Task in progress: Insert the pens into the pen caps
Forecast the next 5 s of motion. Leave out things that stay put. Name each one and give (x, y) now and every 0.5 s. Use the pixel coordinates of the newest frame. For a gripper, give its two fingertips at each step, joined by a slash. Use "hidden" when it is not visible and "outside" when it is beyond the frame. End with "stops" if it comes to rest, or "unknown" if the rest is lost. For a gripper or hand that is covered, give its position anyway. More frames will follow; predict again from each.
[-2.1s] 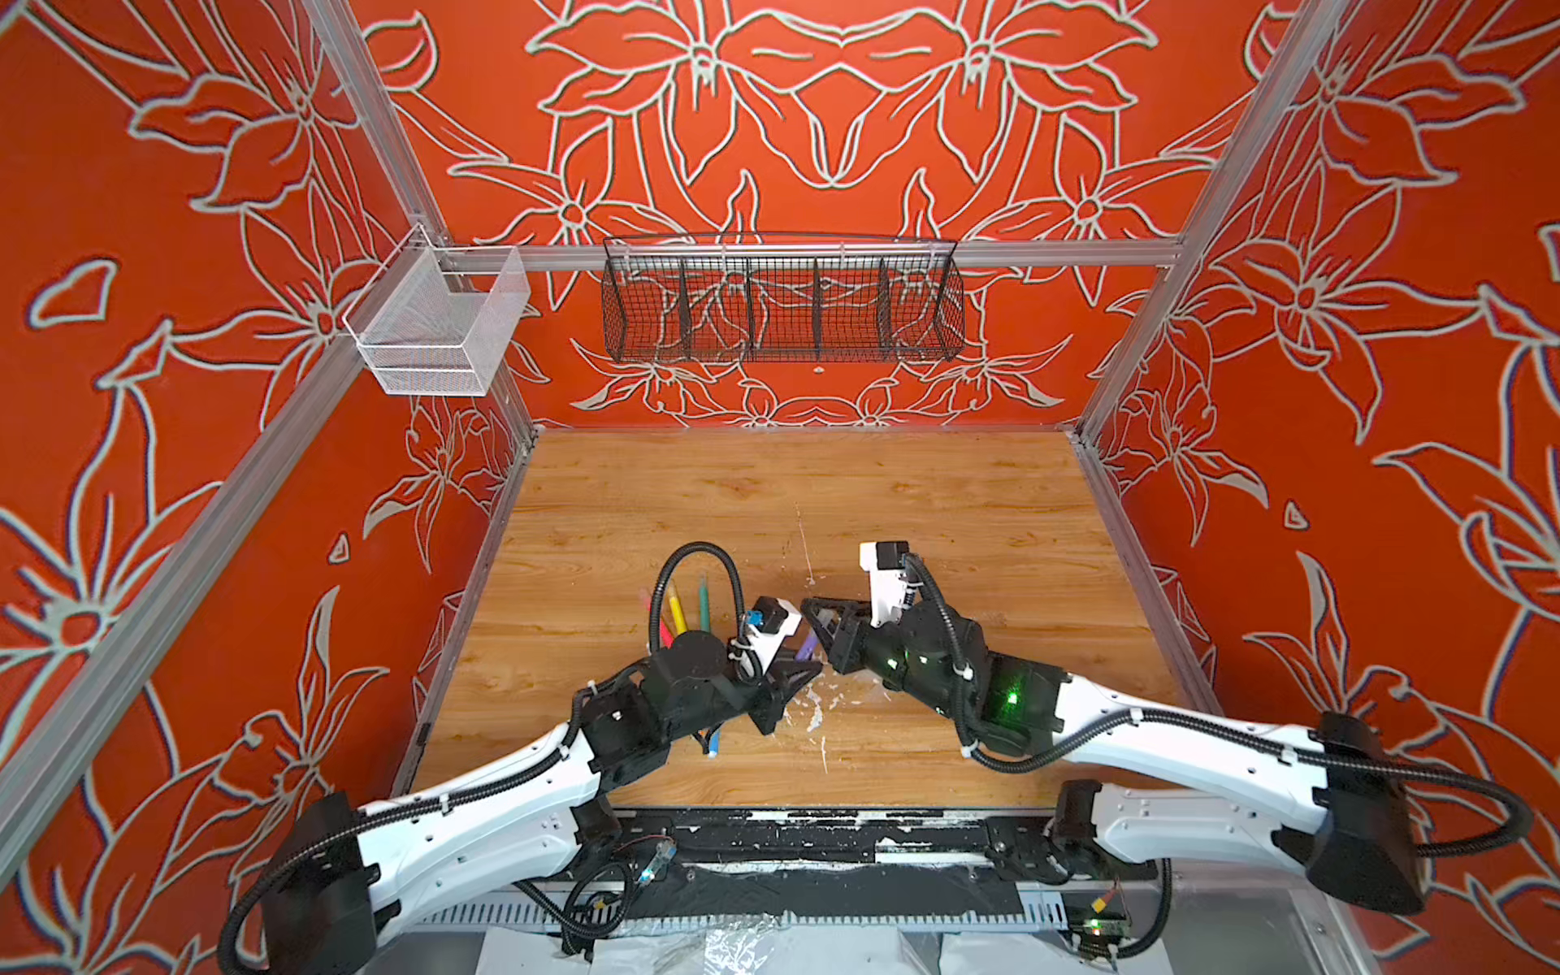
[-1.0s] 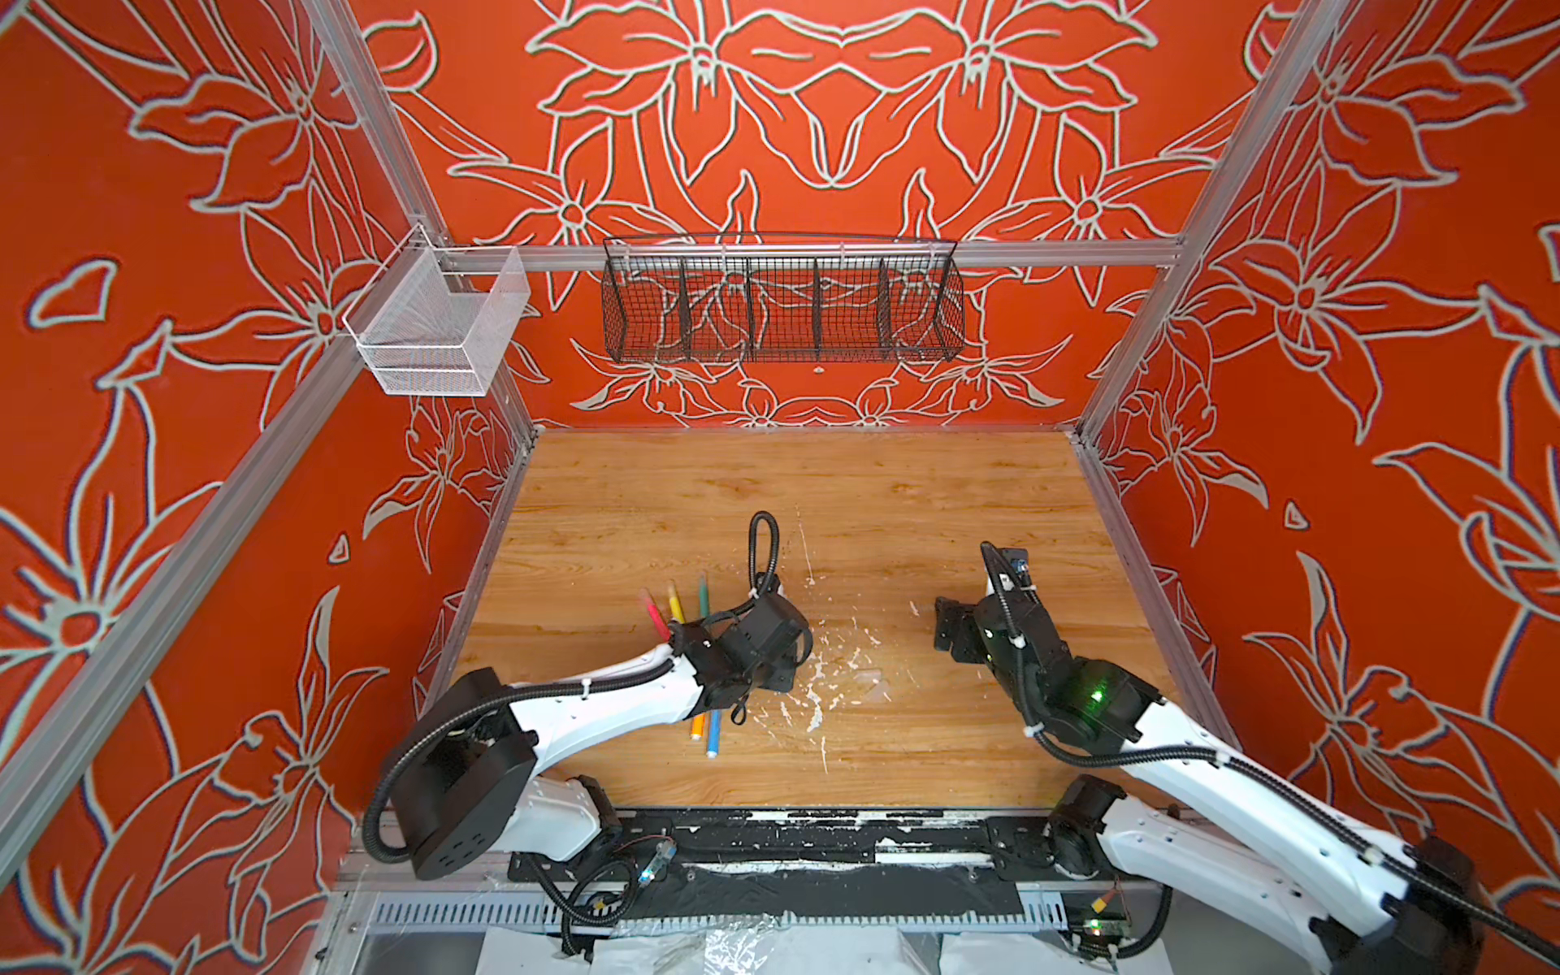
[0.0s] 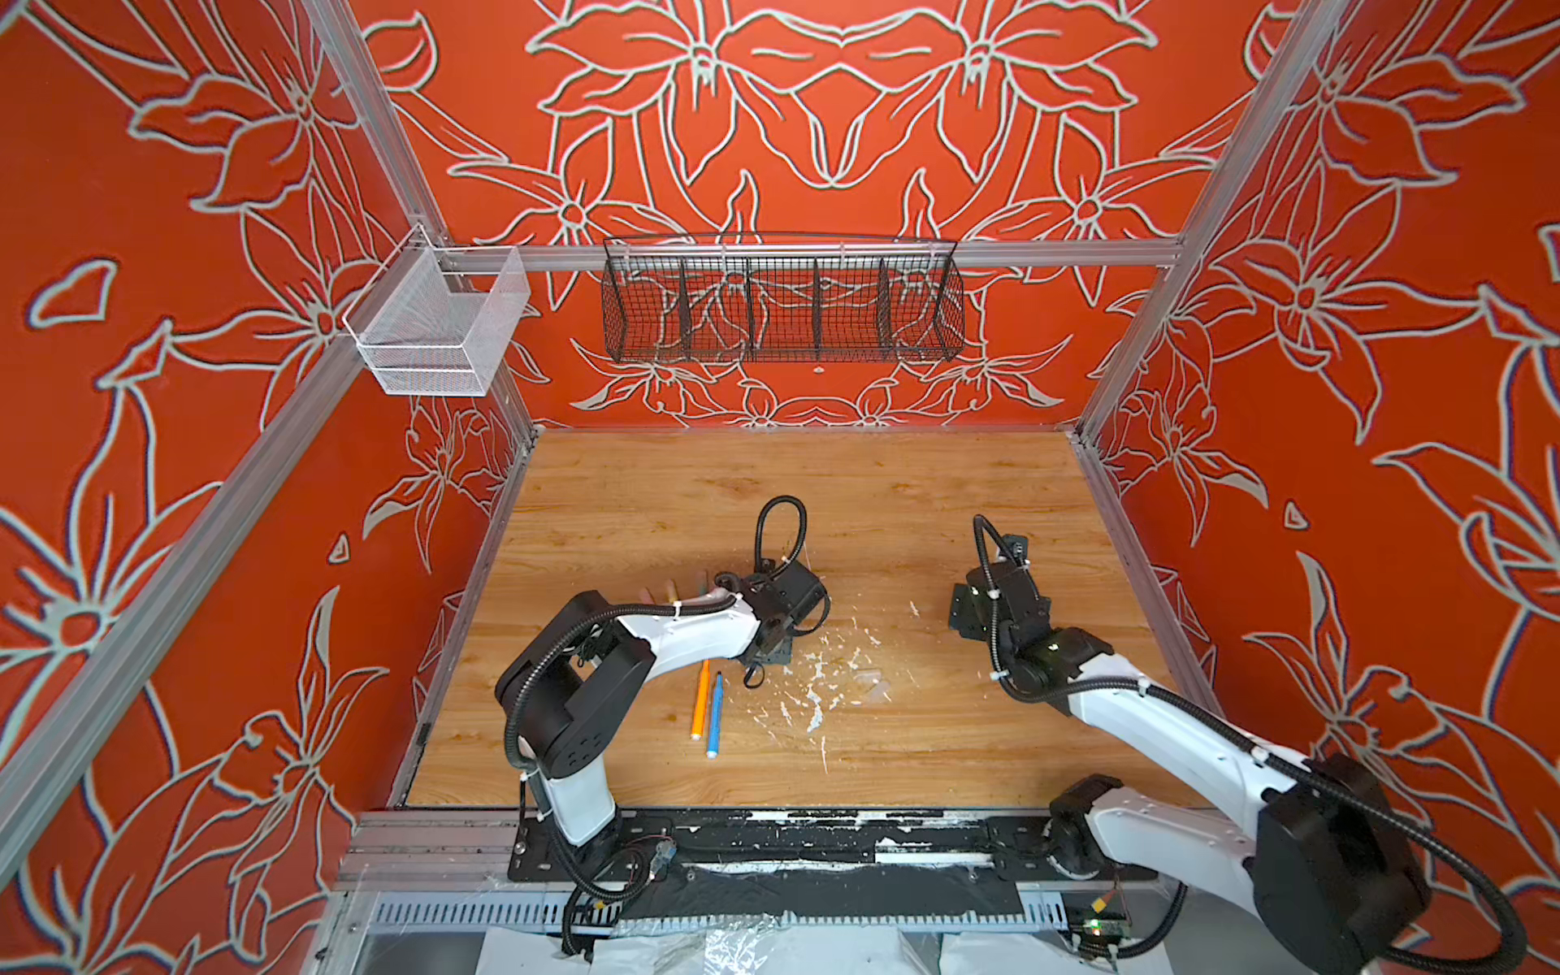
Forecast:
blue pen: (714, 714) (714, 714) (714, 714) (714, 714) hidden hidden hidden (756, 641) (781, 643) (799, 650) (807, 648)
left gripper: (748, 653)/(782, 658) (721, 664)/(757, 669) (700, 679)/(737, 684) (701, 713)/(740, 716) (705, 726)/(739, 728) (711, 724)/(737, 727) (723, 703)/(742, 706) (746, 661)/(762, 665) (769, 662)/(784, 666) (787, 667)/(801, 670) (795, 665)/(810, 670)
right gripper: (955, 590)/(953, 619) (955, 590)/(952, 619) (955, 590)/(951, 619) (955, 590)/(952, 619) (956, 590)/(954, 619) (958, 590)/(955, 619) (937, 600)/(937, 624) (875, 620)/(885, 631) (831, 632)/(843, 640) (808, 636)/(820, 643) (802, 635)/(815, 640)

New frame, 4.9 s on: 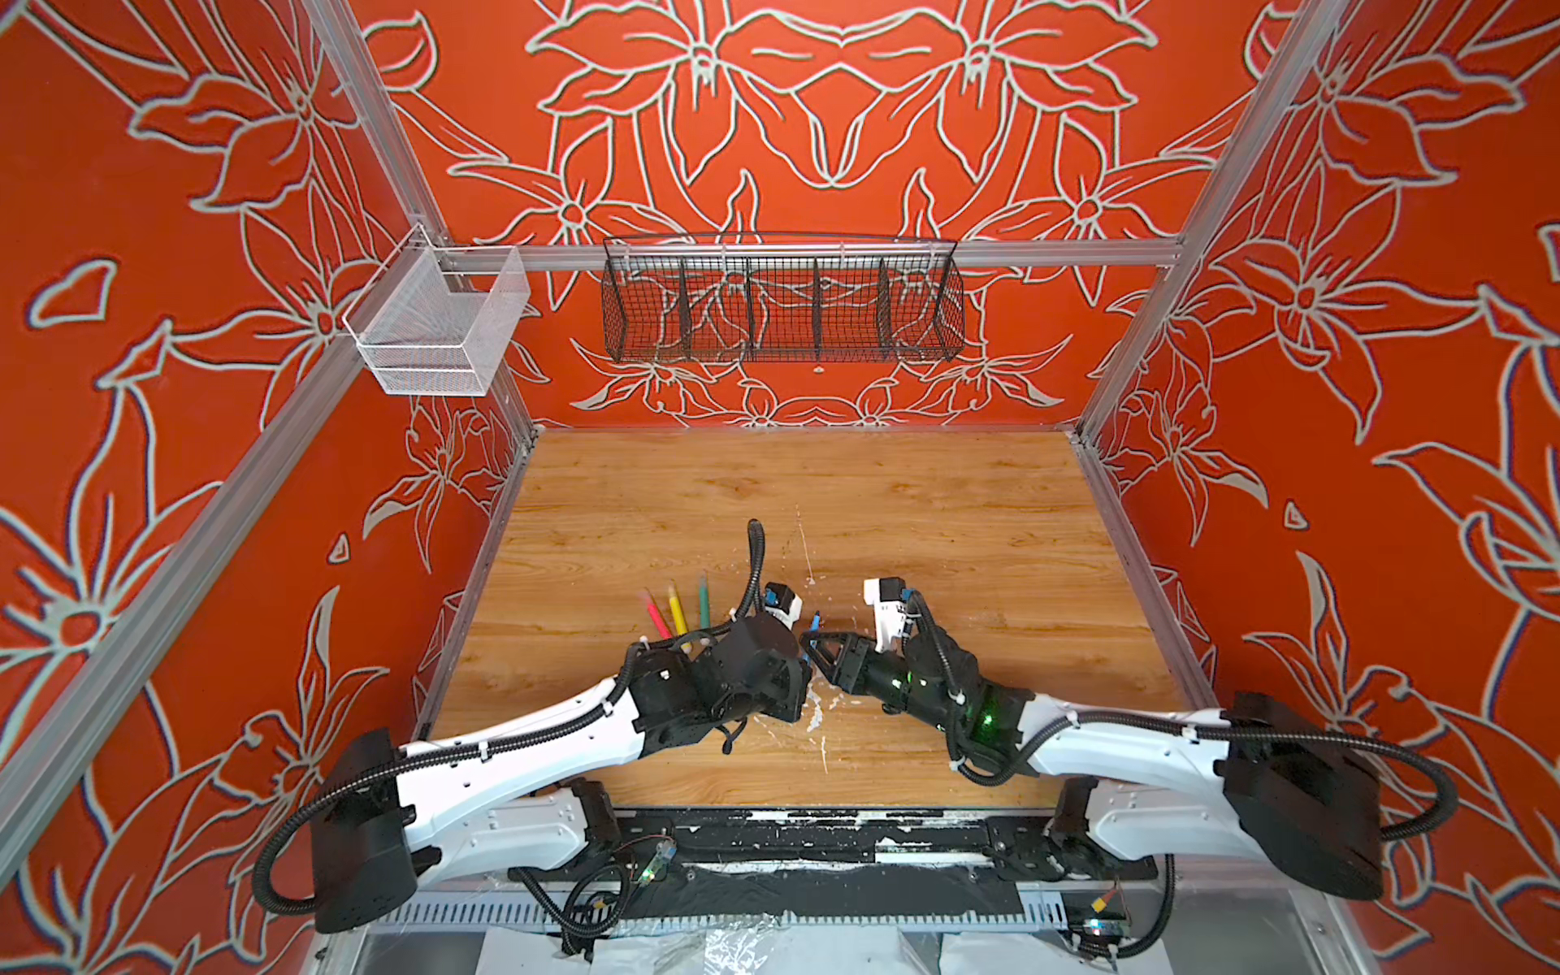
blue pen: (807, 648) (809, 648) (809, 648) hidden (795, 634) (731, 611) (718, 615) (709, 617) stops
left gripper: (795, 665)/(809, 670) (797, 665)/(812, 670) (797, 665)/(812, 670) (804, 661)/(819, 665) (785, 651)/(799, 656) (724, 629)/(741, 633) (710, 633)/(727, 637) (702, 636)/(719, 639) stops
right gripper: (802, 636)/(814, 641) (804, 631)/(817, 636) (804, 631)/(817, 636) (804, 634)/(817, 639) (831, 629)/(843, 636) (865, 641)/(874, 653) (864, 659)/(872, 676) (869, 675)/(876, 696) (866, 680)/(871, 700) (864, 686)/(869, 703) (871, 691)/(876, 707)

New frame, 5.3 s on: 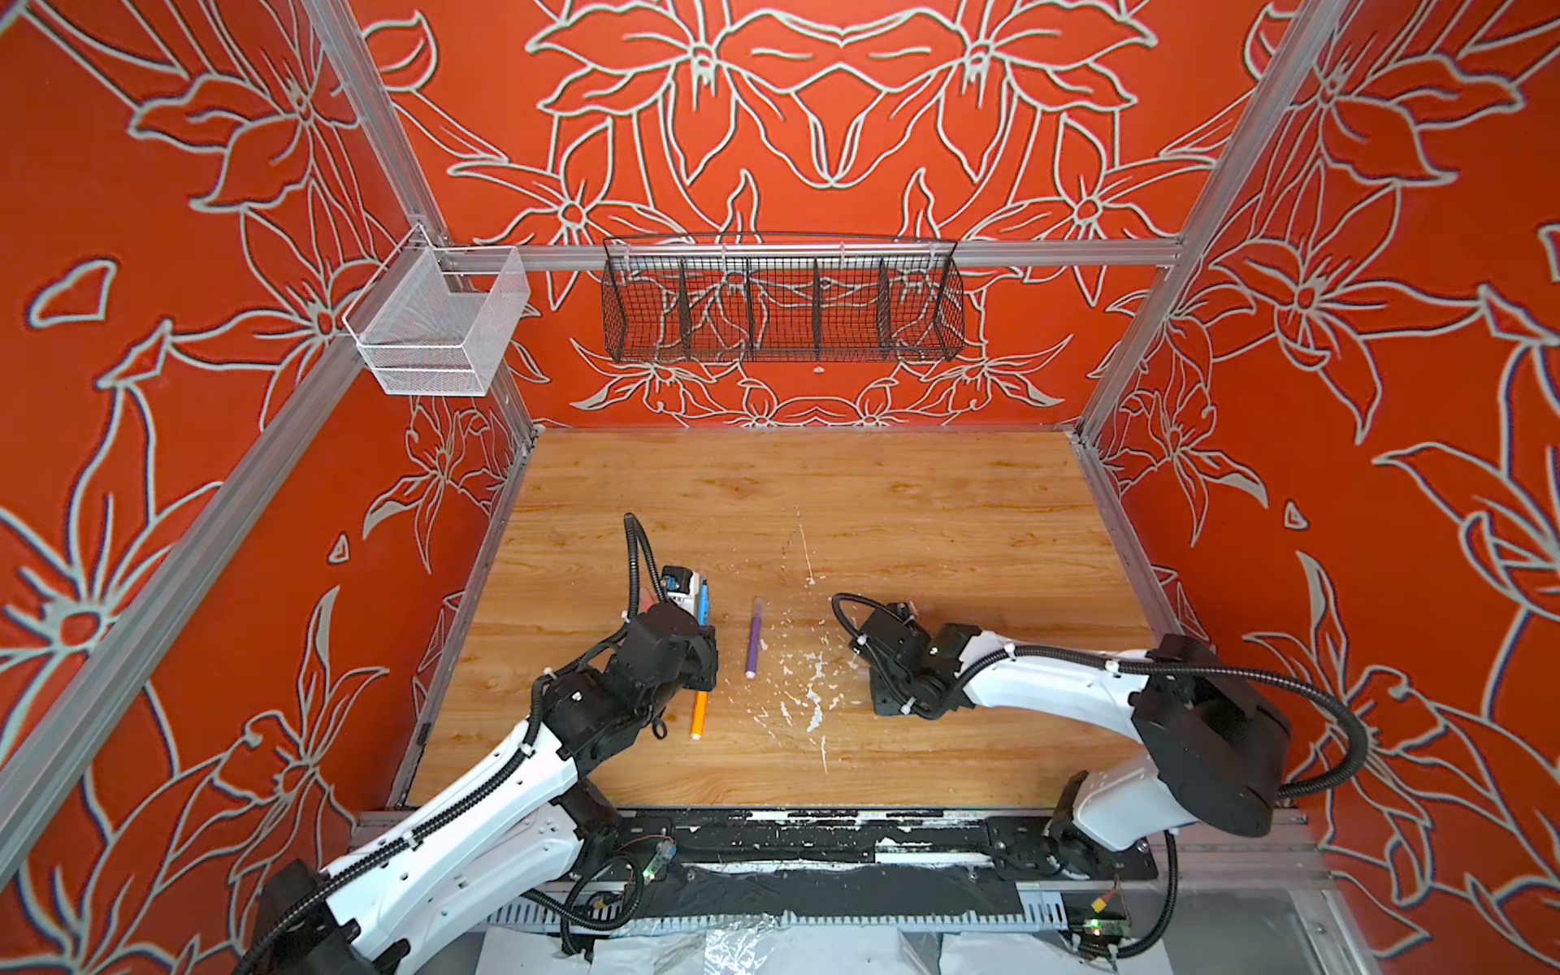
blue pen: (702, 614) (702, 615) (716, 620) (768, 641) (806, 647) (833, 654) (838, 650) (840, 635) (839, 634) (837, 629) (836, 620)
left gripper: (695, 639)/(712, 641) (695, 639)/(712, 641) (707, 641)/(725, 644) (756, 656)/(778, 663) (792, 662)/(814, 671) (819, 667)/(841, 677) (827, 663)/(849, 672) (829, 650)/(851, 657) (829, 648)/(849, 656) (826, 643)/(847, 651) (823, 635)/(845, 642)
right gripper: (875, 695)/(880, 709) (869, 694)/(874, 706) (872, 689)/(877, 702) (882, 668)/(887, 680) (876, 602)/(883, 612) (869, 561)/(876, 567) (861, 564)/(868, 569) (855, 571)/(862, 576) (849, 574)/(858, 579) stops

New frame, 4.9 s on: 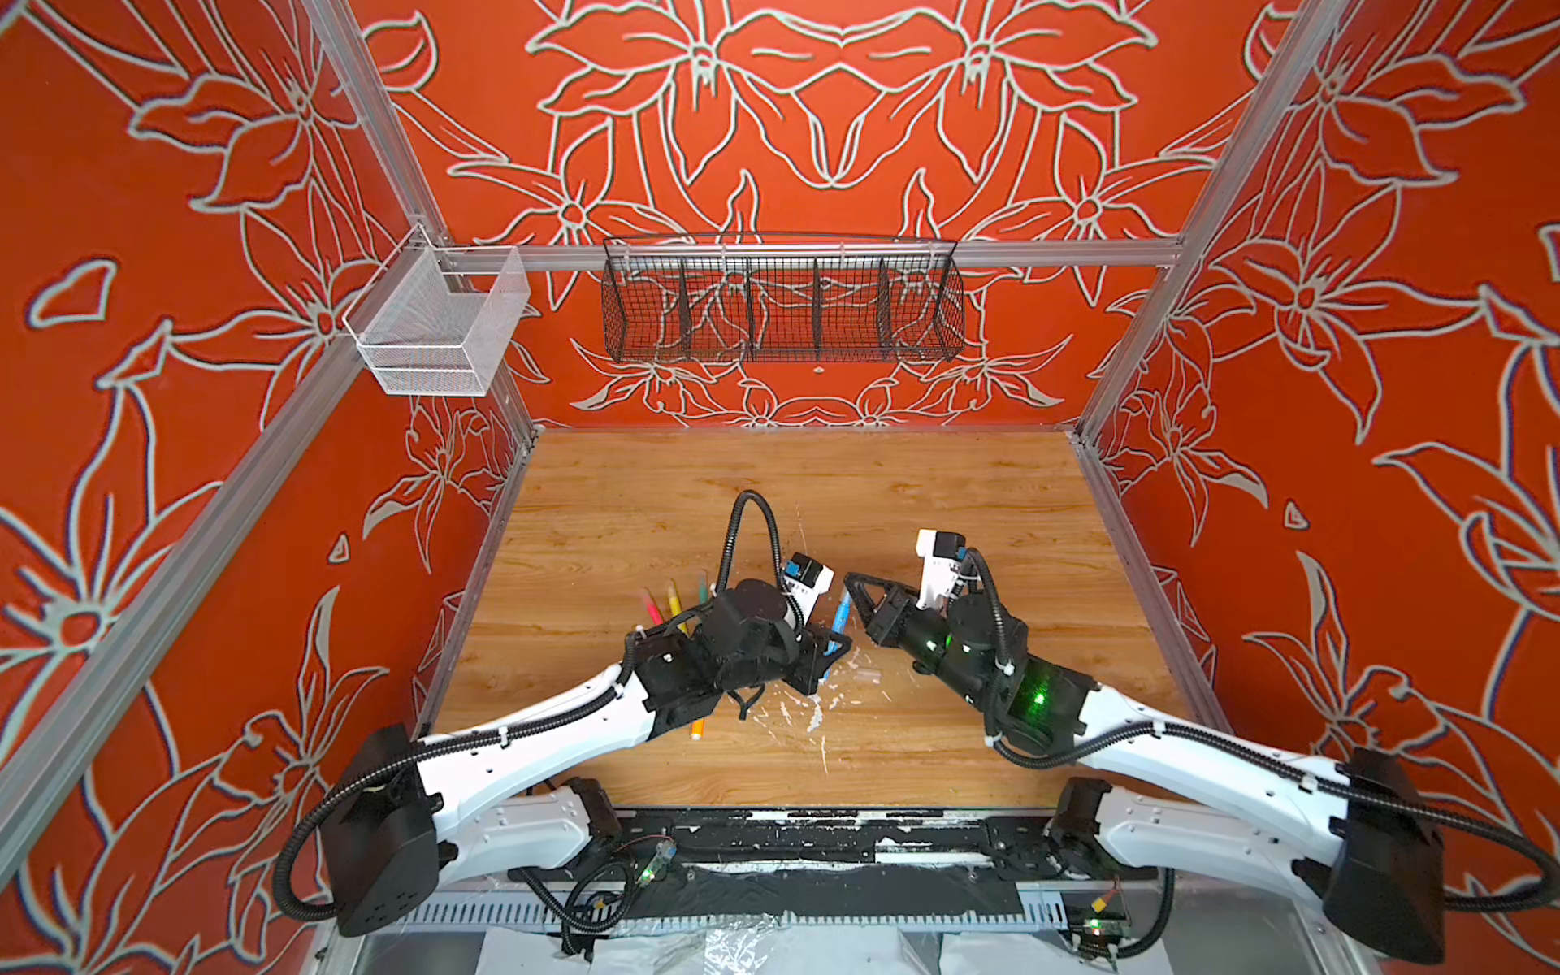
blue pen: (836, 624) (834, 611) (834, 620) (839, 621) (843, 617) (853, 609) (851, 604) (836, 602) (807, 610) hidden hidden
left gripper: (824, 639)/(846, 646) (822, 625)/(844, 631) (824, 631)/(846, 635) (827, 633)/(851, 638) (831, 629)/(853, 636) (841, 621)/(862, 628) (839, 617)/(858, 624) (824, 615)/(843, 622) (795, 626)/(815, 631) (786, 647)/(805, 650) (778, 653)/(799, 657)
right gripper: (846, 578)/(853, 583) (846, 589)/(857, 596) (835, 572)/(849, 580) (839, 560)/(851, 568) (843, 558)/(855, 566) (856, 551)/(868, 558) (855, 549)/(867, 557) (854, 555)/(866, 563) (857, 583)/(869, 592) (913, 593)/(922, 609) (930, 604)/(935, 623)

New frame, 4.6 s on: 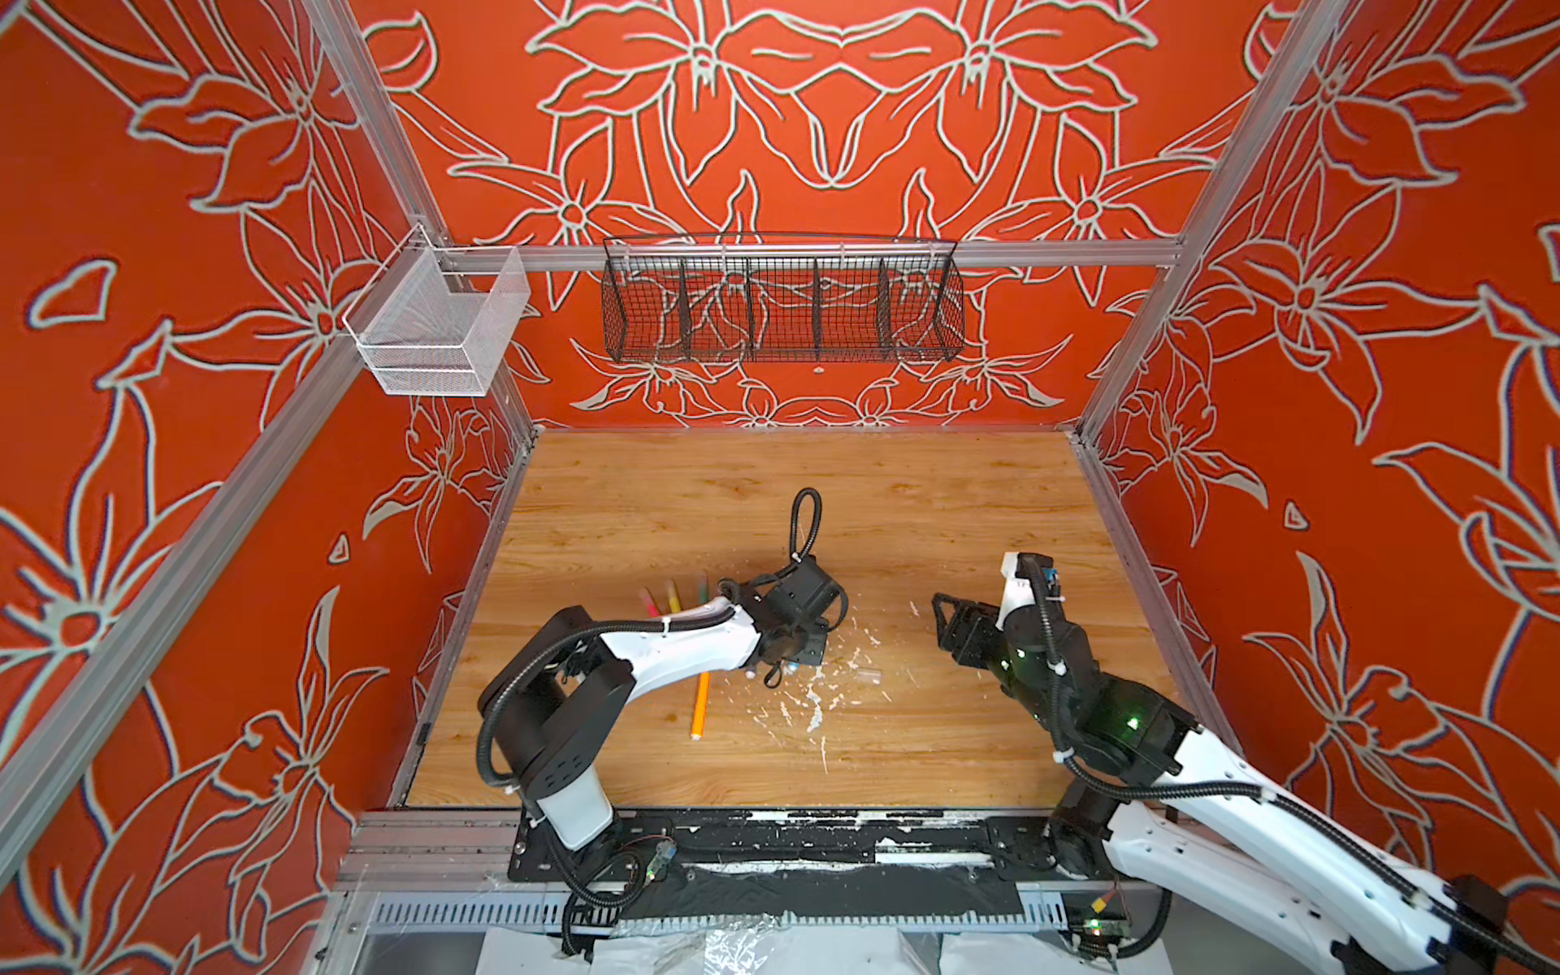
orange pen: (702, 700) (702, 700) (702, 700) (702, 700) (702, 700) hidden hidden hidden hidden (743, 617) (779, 627)
left gripper: (785, 653)/(804, 656) (775, 653)/(797, 658) (773, 639)/(809, 643) (690, 682)/(726, 687) (680, 712)/(717, 717) (693, 708)/(725, 710) (700, 706)/(721, 708) (698, 709)/(718, 712) (709, 685)/(727, 687) (730, 644)/(745, 647) (766, 647)/(781, 651)
right gripper: (934, 595)/(941, 612) (929, 607)/(934, 626) (924, 609)/(931, 626) (931, 609)/(938, 626) (924, 614)/(934, 629) (927, 614)/(937, 629) (928, 614)/(938, 629) (926, 614)/(936, 629) (923, 613)/(933, 628) (918, 612)/(927, 627) (890, 617)/(901, 629)

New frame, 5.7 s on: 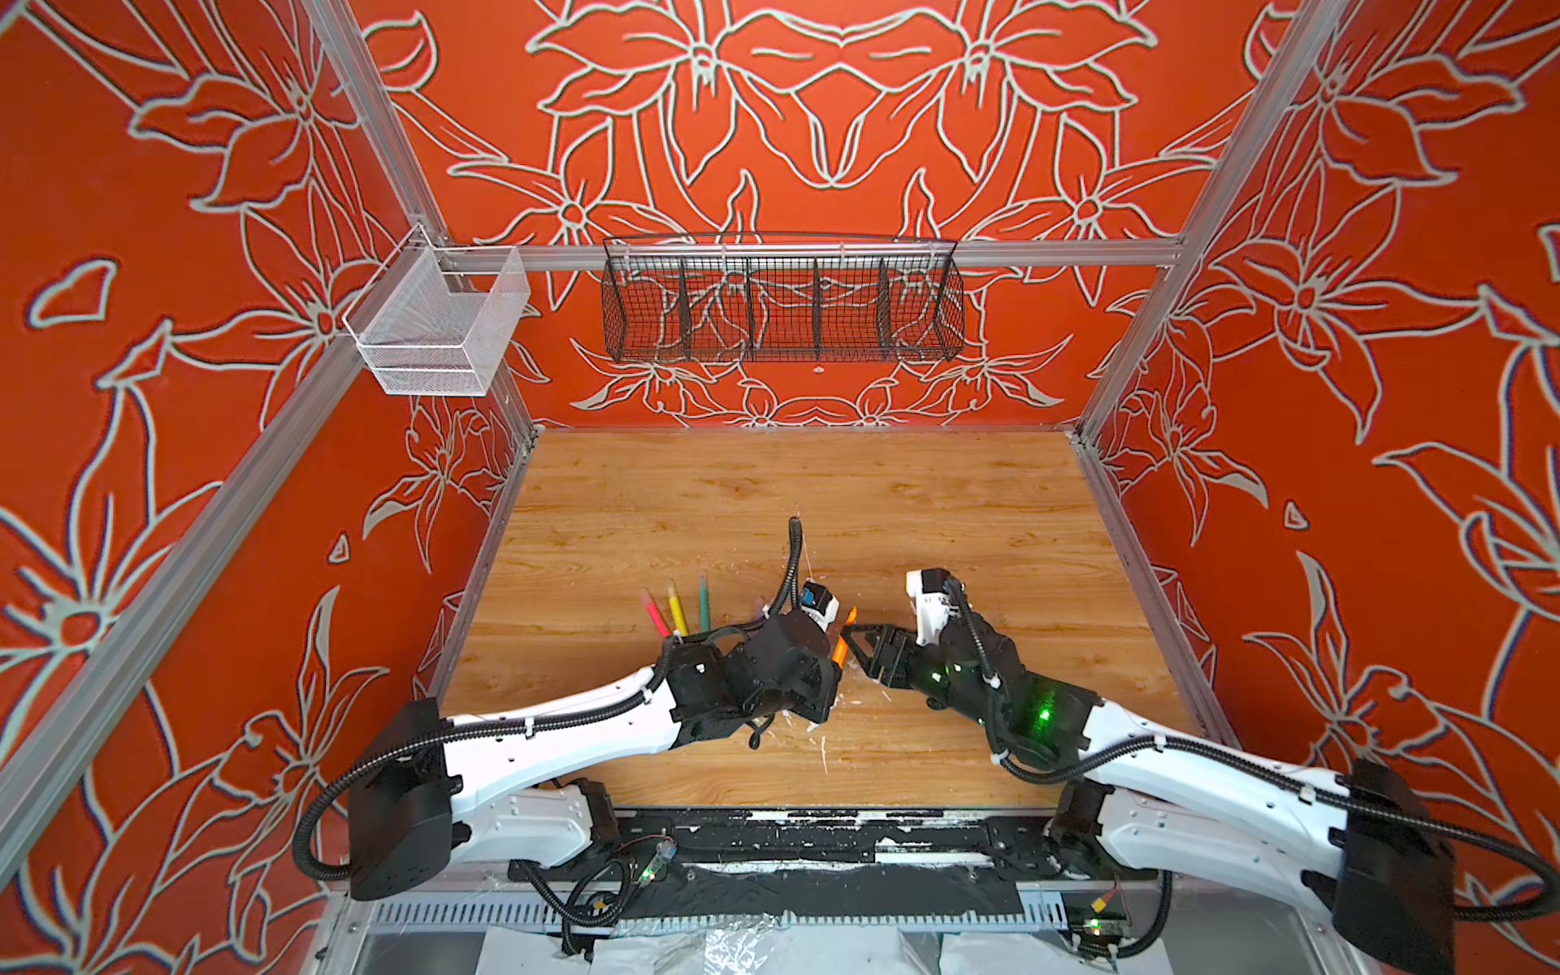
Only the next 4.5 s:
left gripper: (824, 665)/(838, 673) (834, 674)/(849, 679) (836, 670)/(851, 677) (840, 662)/(855, 669) (843, 658)/(858, 665) (832, 653)/(848, 659) (805, 639)/(822, 644) (714, 661)/(731, 663) (697, 675)/(714, 678) (697, 675)/(714, 678)
right gripper: (843, 626)/(856, 634) (845, 626)/(860, 632) (844, 626)/(859, 631) (846, 624)/(861, 630) (848, 622)/(863, 629) (845, 620)/(859, 628) (838, 617)/(848, 627) (848, 658)/(856, 675) (838, 687)/(848, 709) (834, 682)/(838, 707)

